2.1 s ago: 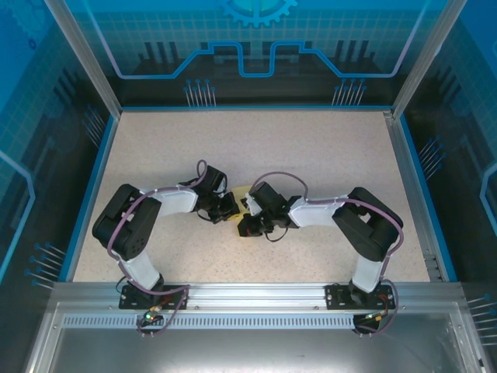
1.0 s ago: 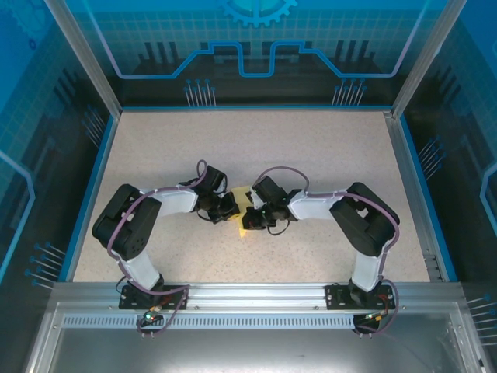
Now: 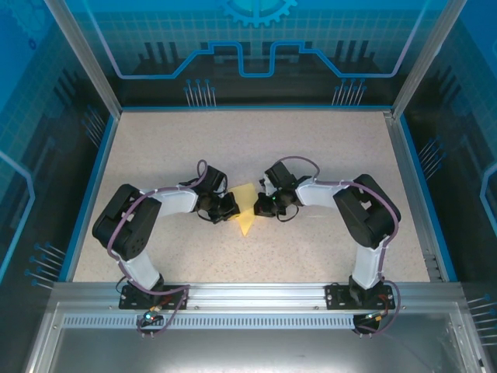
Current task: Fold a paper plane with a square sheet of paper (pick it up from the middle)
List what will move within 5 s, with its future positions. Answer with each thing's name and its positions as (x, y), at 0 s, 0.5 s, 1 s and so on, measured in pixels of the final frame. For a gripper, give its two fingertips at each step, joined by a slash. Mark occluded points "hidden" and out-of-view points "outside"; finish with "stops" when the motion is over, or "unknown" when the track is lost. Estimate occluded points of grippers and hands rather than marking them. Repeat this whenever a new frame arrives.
robot's left gripper: (237, 216)/(238, 215) (237, 216)/(238, 215) (237, 215)/(238, 215) (239, 209)/(239, 208) (236, 201)/(237, 201) (240, 224)/(241, 223) (244, 226)/(245, 226) stops
robot's right gripper: (256, 214)/(256, 214) (257, 207)/(257, 207) (257, 201)/(257, 201) (252, 208)/(252, 208) (250, 213)/(250, 213) (249, 212)/(249, 212) (249, 212)/(249, 212) (246, 217)/(246, 217) (247, 218)/(247, 218) (257, 208)/(257, 208) (259, 197)/(259, 197)

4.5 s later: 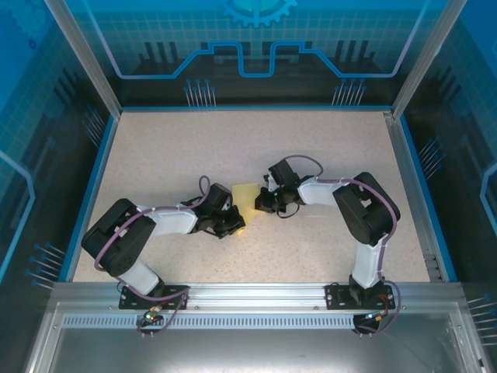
yellow folded paper: (245, 204) (245, 205) (245, 205) (245, 205) (245, 205) (245, 205) (245, 205) (245, 206) (252, 207) (264, 211) (263, 211)
robot's left gripper: (242, 227)/(243, 227) (242, 228)/(242, 228) (242, 228)/(242, 227) (245, 221)/(246, 220) (244, 226)/(244, 226) (237, 236)/(237, 236) (231, 227)/(232, 227) (216, 220)/(228, 215) (215, 219)/(229, 213) (224, 214)/(240, 211) (244, 204)/(256, 206)
robot's right gripper: (257, 208)/(257, 208) (259, 196)/(259, 196) (248, 213)/(248, 213) (249, 214)/(249, 214) (249, 214)/(249, 214) (249, 214)/(249, 214) (249, 209)/(249, 209) (242, 185)/(243, 185) (260, 195)/(261, 195) (274, 198)/(283, 200) (274, 201)/(288, 205)

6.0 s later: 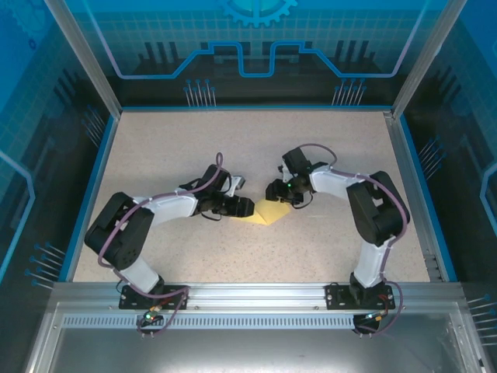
robot's left gripper: (240, 210)/(253, 211) (233, 205)/(249, 205) (239, 212)/(251, 213) (252, 208)/(252, 209) (249, 203)/(249, 203) (245, 203)/(247, 203) (230, 204)/(246, 206) (239, 215)/(255, 226) (248, 211)/(260, 222) (249, 210)/(255, 216) (249, 214)/(252, 215)
robot's right gripper: (269, 199)/(281, 201) (256, 192)/(266, 191) (258, 188)/(272, 189) (270, 204)/(283, 209) (262, 207)/(272, 212) (256, 208)/(262, 210) (259, 210)/(262, 211) (258, 208)/(262, 210) (257, 205)/(260, 208) (258, 203)/(261, 206) (268, 197)/(273, 201)

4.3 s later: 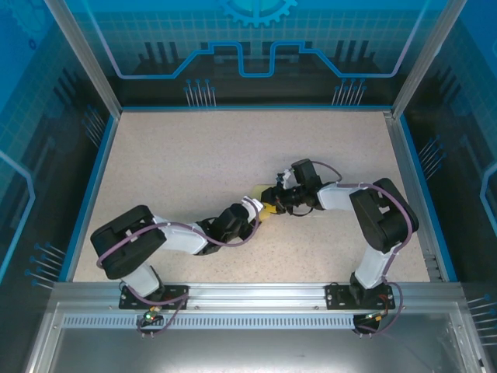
robot's left gripper: (247, 210)/(257, 219) (250, 211)/(253, 214) (248, 211)/(250, 211) (247, 211)/(249, 211) (245, 211)/(247, 211) (245, 210)/(247, 209) (245, 212)/(247, 211) (243, 212)/(247, 211) (241, 209)/(248, 207) (244, 210)/(249, 209) (246, 214)/(250, 212)
robot's right gripper: (258, 203)/(261, 207) (264, 202)/(267, 206) (269, 201)/(274, 204) (257, 204)/(263, 207) (253, 205)/(262, 208) stops

